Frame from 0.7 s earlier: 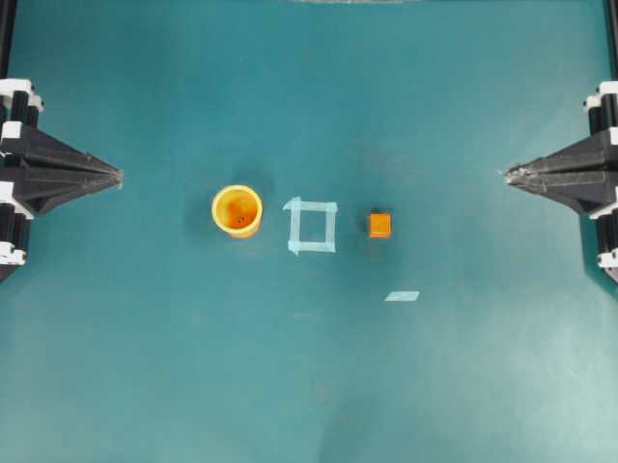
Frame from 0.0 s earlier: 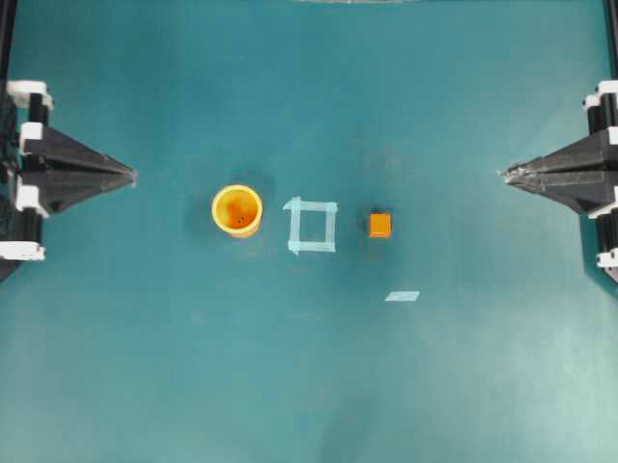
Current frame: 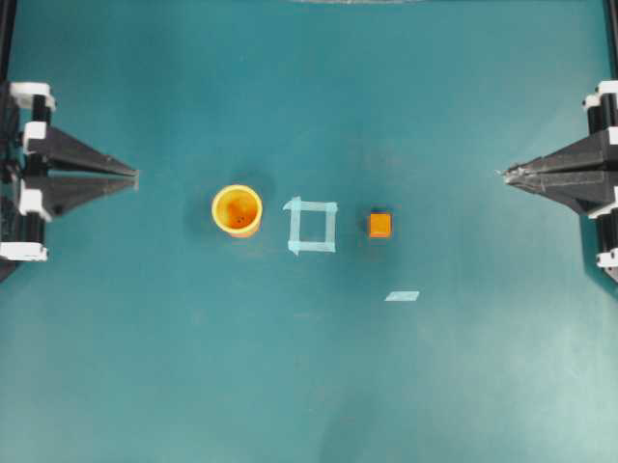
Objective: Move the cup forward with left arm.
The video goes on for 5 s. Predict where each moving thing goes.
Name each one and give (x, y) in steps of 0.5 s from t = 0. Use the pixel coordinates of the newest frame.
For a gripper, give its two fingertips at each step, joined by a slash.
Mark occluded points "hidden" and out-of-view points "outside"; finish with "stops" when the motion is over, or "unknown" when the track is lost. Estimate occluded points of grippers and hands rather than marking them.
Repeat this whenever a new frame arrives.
orange cup: (237, 211) (237, 211) (237, 211) (237, 211) (240, 209) (248, 214) (252, 217) (251, 241) (250, 297) (231, 391) (214, 449)
robot's left gripper: (142, 169)/(141, 188) (177, 137)/(178, 211) (202, 162)/(202, 228) (213, 181)/(213, 242) (231, 177)/(233, 237) (255, 182)/(255, 241) (260, 197)/(259, 246) (261, 210)/(258, 259) (265, 268)/(254, 318) (253, 368)/(227, 416) (238, 439)/outside

